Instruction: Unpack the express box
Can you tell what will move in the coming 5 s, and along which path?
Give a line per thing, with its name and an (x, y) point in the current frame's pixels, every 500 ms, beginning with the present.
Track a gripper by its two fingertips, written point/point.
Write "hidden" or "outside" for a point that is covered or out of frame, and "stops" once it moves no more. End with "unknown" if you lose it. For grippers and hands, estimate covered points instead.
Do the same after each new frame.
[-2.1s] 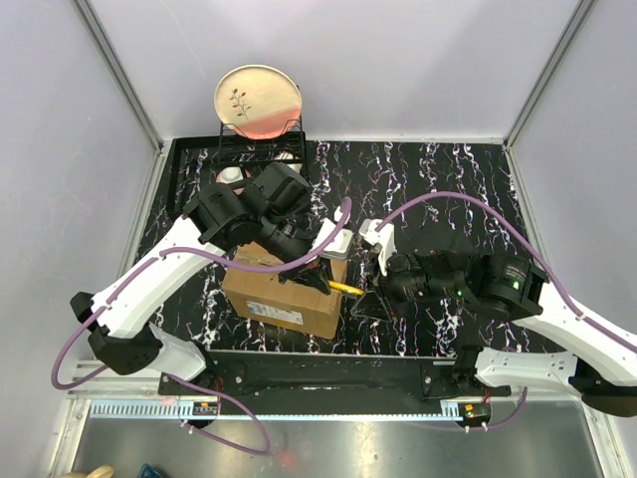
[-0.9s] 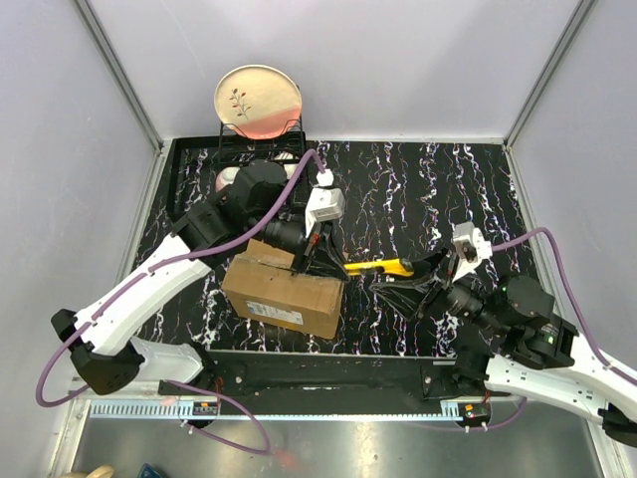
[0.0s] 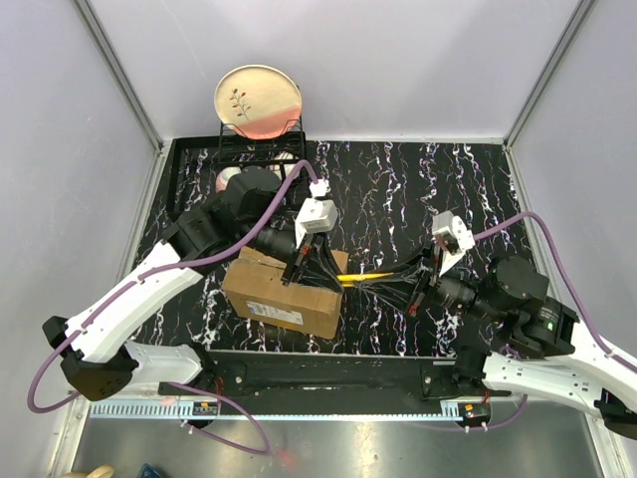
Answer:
yellow utility knife: (367, 278) (365, 280) (388, 271) (396, 259) (373, 233) (325, 227) (315, 232) (322, 229) (318, 233) (312, 239) (316, 241)
robot's left gripper: (345, 287)/(345, 287) (347, 272)/(340, 303) (308, 259)/(305, 298) (310, 245)/(304, 282) (308, 245)/(303, 280) (308, 245)/(304, 274) (305, 249)/(301, 277) (306, 254)/(300, 280) (304, 260)/(297, 286) (305, 256)/(300, 277) (303, 259)/(300, 272)
robot's right gripper: (359, 279)/(360, 275) (363, 280)/(364, 276) (388, 279)/(390, 278) (391, 258)/(393, 258) (368, 222)/(371, 222) (317, 223)/(320, 223) (310, 232)/(313, 232) (325, 231)/(327, 231) (316, 233)/(318, 233) (305, 242)/(307, 241) (309, 241)/(312, 240)

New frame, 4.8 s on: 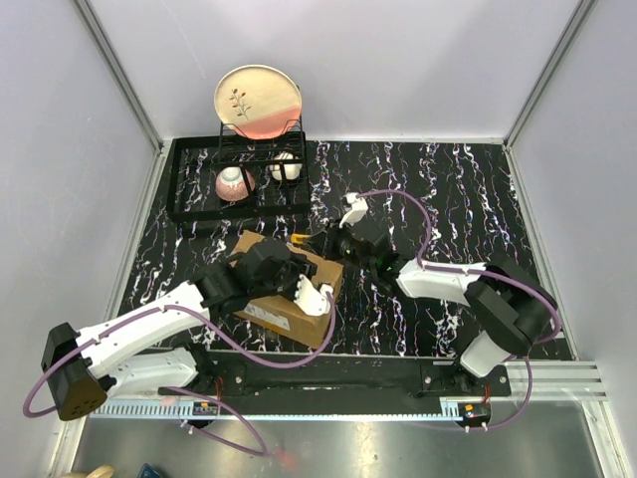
brown cardboard box: (284, 290) (284, 276) (279, 272) (279, 270) stops
yellow utility knife: (312, 240) (325, 244) (338, 243) (360, 264) (381, 285) (378, 282) (374, 277) (369, 273) stops
robot's left gripper: (304, 258)/(300, 273) (296, 251)/(295, 261) (291, 246)/(291, 246) stops
robot's right gripper: (308, 240)/(310, 239) (321, 245)/(323, 245) (337, 242)/(339, 242) (390, 264)/(392, 264) (386, 286)/(387, 286) (369, 277)/(370, 277) (366, 272)/(367, 273) stops

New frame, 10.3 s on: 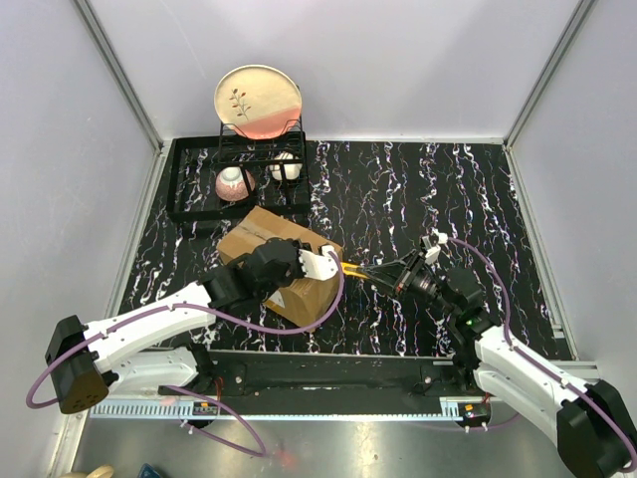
brown cardboard box: (280, 267) (279, 267) (282, 272) (290, 281) (300, 288) (301, 288) (301, 288) (302, 288) (304, 289) (306, 288) (310, 286)
yellow utility knife: (364, 272) (364, 272) (370, 266) (377, 263) (377, 271) (379, 268) (378, 266) (376, 263) (372, 257) (383, 263) (382, 275)
robot's left gripper: (291, 243)/(291, 243) (291, 243)/(291, 243) (293, 247)/(293, 247) (313, 256)/(313, 256) (311, 253)/(311, 253) (293, 228)/(308, 268) (256, 235)/(266, 272) (278, 232)/(281, 270) (289, 234)/(291, 271) (291, 233)/(294, 269) (302, 257)/(302, 261)
robot's right gripper: (363, 270)/(363, 272) (363, 270)/(363, 272) (361, 269)/(361, 270) (365, 254)/(366, 255) (377, 259)/(377, 259) (372, 259)/(373, 259) (372, 256)/(374, 256) (371, 253)/(372, 254) (366, 246)/(368, 247) (376, 267)/(378, 268) (380, 293)/(383, 294)

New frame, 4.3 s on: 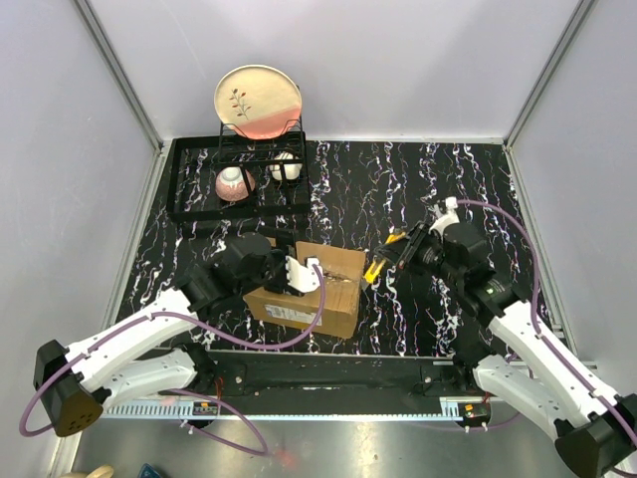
brown cardboard box: (305, 289) (309, 286) (313, 284) (312, 280) (310, 275) (305, 271) (304, 268) (302, 268) (301, 278) (301, 283) (301, 283)
yellow utility knife: (383, 259) (382, 271) (381, 284) stops
robot's left gripper: (289, 233)/(292, 269) (300, 250)/(300, 267) (301, 255)/(301, 257) (299, 252)/(299, 254) (294, 248)/(294, 249) (288, 246)/(289, 247) (290, 236)/(290, 238) (286, 235)/(287, 237) (288, 227)/(295, 265) (267, 204)/(282, 244) (249, 202)/(268, 244)
robot's right gripper: (377, 250)/(379, 251) (380, 288)/(383, 289) (372, 280)/(397, 290) (371, 259)/(396, 270) (342, 274)/(366, 282) (333, 275)/(351, 281) (337, 277)/(353, 283) (336, 277)/(352, 283) (343, 278)/(371, 283) (373, 289)/(402, 293) (376, 287)/(397, 286)

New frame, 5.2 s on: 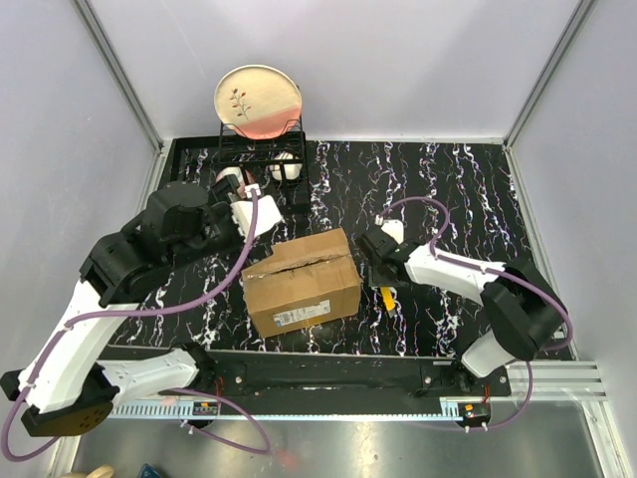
yellow utility knife: (384, 287) (378, 282) (388, 259) (374, 218) (383, 237) (358, 227) (347, 227) (344, 233) (332, 271) (335, 271) (342, 265)
robot's left gripper: (242, 201)/(263, 243) (237, 201)/(261, 244) (259, 198)/(276, 247) (326, 232)/(320, 279) (358, 233)/(335, 264) (366, 249)/(333, 285) (355, 264)/(351, 268) (346, 253)/(344, 255) (317, 278)/(316, 279) (321, 281)/(321, 282) (332, 277)/(331, 278)
robot's right gripper: (379, 280)/(394, 280) (380, 276)/(382, 276) (388, 247)/(391, 248) (373, 203)/(374, 201) (379, 225)/(378, 220) (354, 209)/(352, 204) (343, 223)/(341, 218) (356, 241)/(349, 212) (354, 253)/(361, 224) (353, 276)/(360, 247) (339, 275)/(342, 259)

